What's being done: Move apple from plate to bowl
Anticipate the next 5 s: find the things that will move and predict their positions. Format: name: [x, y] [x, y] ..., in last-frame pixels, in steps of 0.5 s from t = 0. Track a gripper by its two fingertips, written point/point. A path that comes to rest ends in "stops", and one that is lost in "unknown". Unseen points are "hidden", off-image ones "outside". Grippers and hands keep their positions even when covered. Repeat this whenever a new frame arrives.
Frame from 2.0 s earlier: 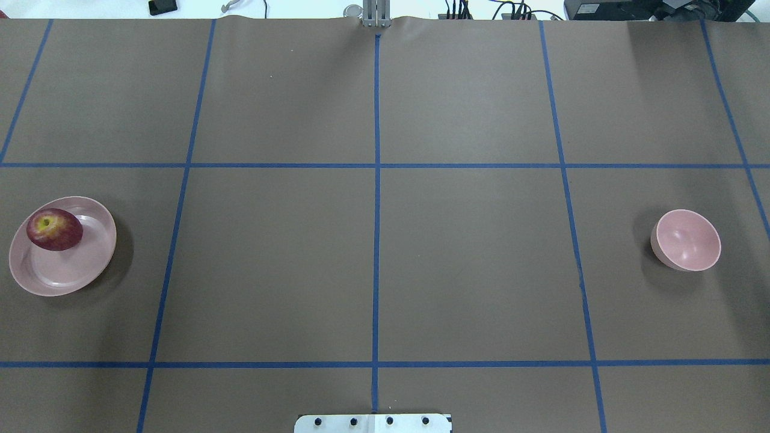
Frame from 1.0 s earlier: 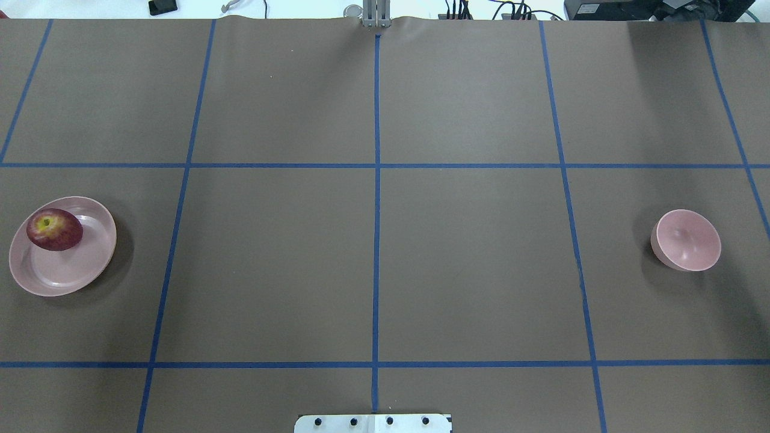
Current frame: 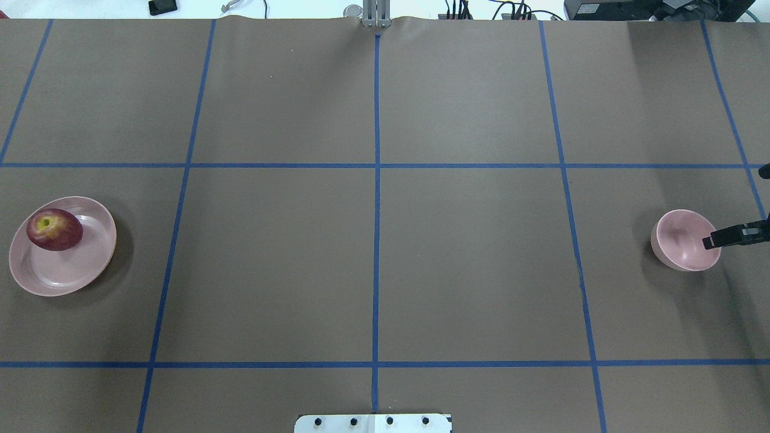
small pink bowl: [686, 241] [685, 241] [660, 228] [567, 201] [477, 197] [422, 212] [388, 222] [366, 228] stops
robot's right gripper: [706, 242]/[744, 237] [709, 246]/[714, 246] [681, 227]/[682, 227] [586, 193]/[588, 194] [501, 205]/[502, 205] [437, 223]/[439, 223] [402, 232]/[404, 233] [395, 235]/[397, 235] [397, 234]/[400, 235] [389, 212]/[423, 220] [453, 152]/[498, 162]

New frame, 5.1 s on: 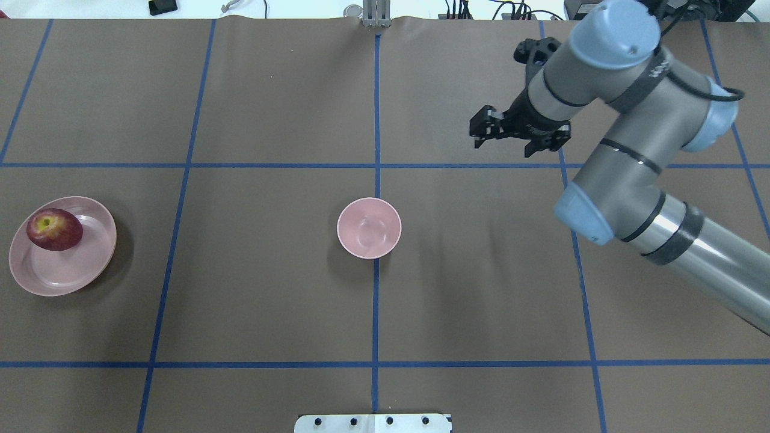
red apple: [54, 229] [54, 229] [54, 229] [54, 229] [54, 229] [54, 229] [54, 229] [54, 229] [54, 229] [58, 226] [79, 215]
robot's left gripper: outside outside outside [11, 179]/[46, 197] [37, 198]/[71, 216] [43, 209]/[78, 228] [44, 219]/[78, 238] [47, 224]/[80, 243] [48, 226]/[81, 243] [55, 226]/[83, 241] [71, 212]/[99, 228]
robot's right gripper: [474, 145]/[519, 154] [614, 127]/[659, 125] [769, 155]/outside outside stops

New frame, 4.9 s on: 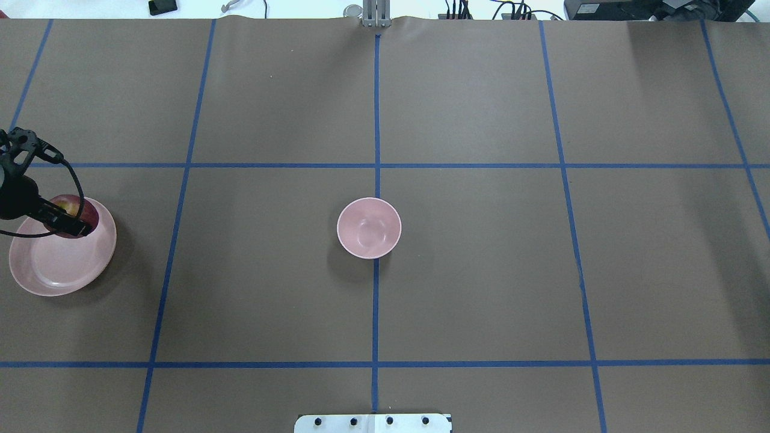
red apple: [71, 216] [141, 204] [211, 201] [281, 215] [350, 221] [369, 218] [371, 219] [371, 221] [373, 236] [375, 235] [373, 229]
robot's left gripper: [68, 215]/[96, 231] [123, 197]/[154, 209] [201, 202]/[235, 208] [267, 215]/[306, 220] [331, 223]/[371, 222] [355, 220]/[394, 219] [353, 219]/[392, 218] [355, 222]/[393, 222] [352, 217]/[395, 217] [339, 214]/[386, 214] [242, 204]/[290, 217]

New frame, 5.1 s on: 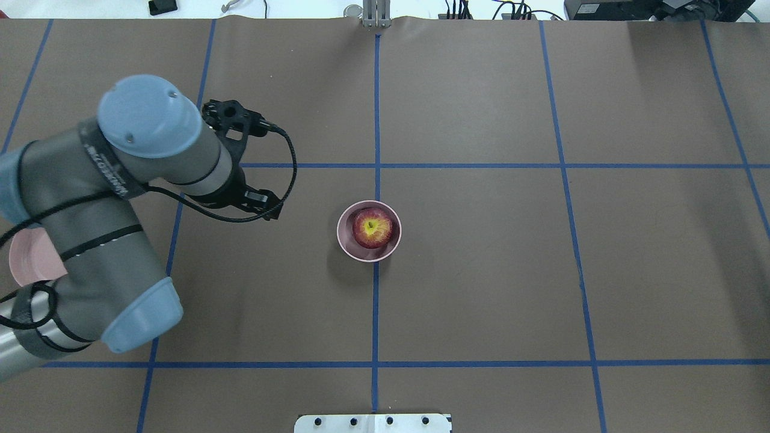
robot's left gripper: [222, 199]/[270, 214] [81, 168]/[128, 184] outside outside outside stops

